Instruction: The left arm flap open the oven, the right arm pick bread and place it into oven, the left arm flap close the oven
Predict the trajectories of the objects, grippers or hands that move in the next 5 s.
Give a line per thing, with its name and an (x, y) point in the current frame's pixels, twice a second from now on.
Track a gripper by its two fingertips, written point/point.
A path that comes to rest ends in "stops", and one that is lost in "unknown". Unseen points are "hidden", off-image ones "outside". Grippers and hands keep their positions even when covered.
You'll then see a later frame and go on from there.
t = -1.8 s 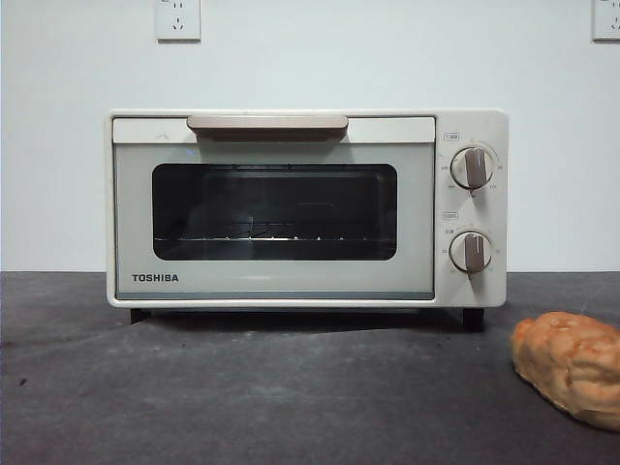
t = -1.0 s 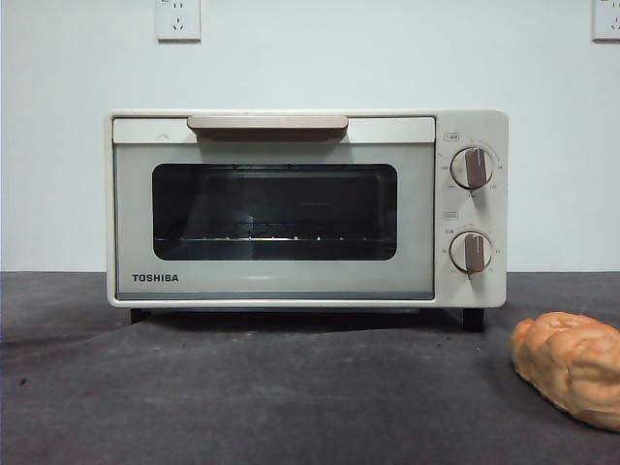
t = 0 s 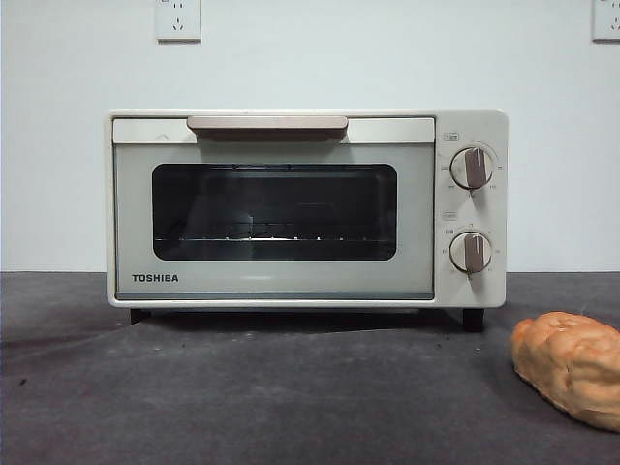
golden bread loaf: (575, 368) (575, 368) (575, 368) (576, 367) (573, 182) (575, 84) (575, 78) (575, 78) (574, 77) (558, 79) (422, 116)
oven door with glass window: (274, 207) (274, 207) (274, 207) (274, 207) (274, 207) (274, 207) (274, 207) (266, 224) (260, 288) (259, 329) (259, 329)
left gripper: outside outside outside outside (94, 19)/(101, 9) (221, 88)/(227, 79) (246, 117)/(252, 111) (247, 179)/(257, 169) (248, 186)/(259, 176) (124, 130)/(135, 121) outside
right gripper: outside outside (536, 366)/(612, 343) (568, 393)/(598, 371) (558, 200)/(596, 197) (563, 97)/(597, 103) (563, 90)/(597, 97) (564, 91)/(597, 97) (562, 90)/(596, 97) (535, 87)/(577, 99) (386, 115)/(451, 134)

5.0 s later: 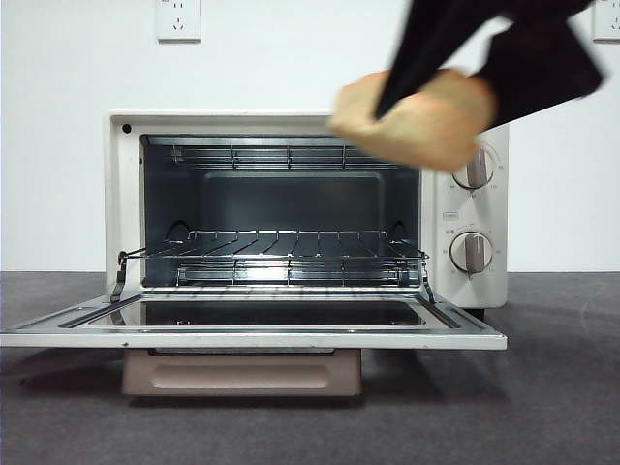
golden bread loaf: (414, 118) (298, 186) (308, 212) (311, 220) stops
left gripper: outside outside outside outside outside outside outside outside (2, 255)/(10, 246) (28, 312)/(37, 302) (55, 368)/(65, 358)
right gripper: (378, 117)/(444, 137) (265, 180)/(340, 195) (284, 211)/(338, 220) (275, 189)/(354, 206) (297, 108)/(391, 142) (366, 7)/(458, 39) (407, 0)/(495, 8) stops

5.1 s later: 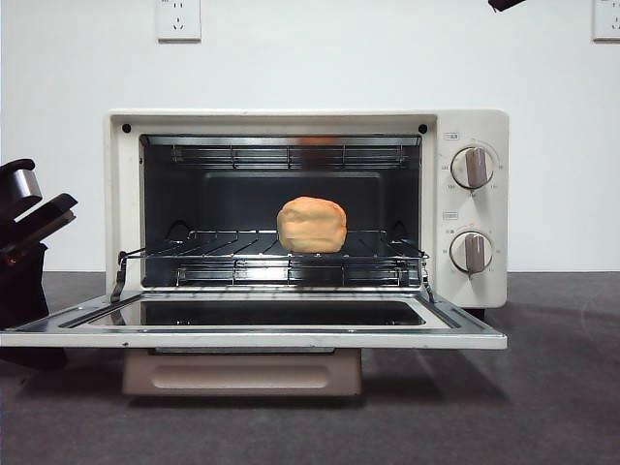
golden bread loaf: (312, 225) (315, 220) (317, 206) (316, 212) stops
oven door with glass window: (259, 329) (259, 311) (265, 240) (271, 220) (274, 207) stops
left gripper: (57, 369)/(67, 360) (73, 340)/(83, 329) (91, 292)/(98, 282) (105, 235)/(110, 225) (112, 184)/(116, 174) (86, 100)/(91, 91) outside outside outside outside outside

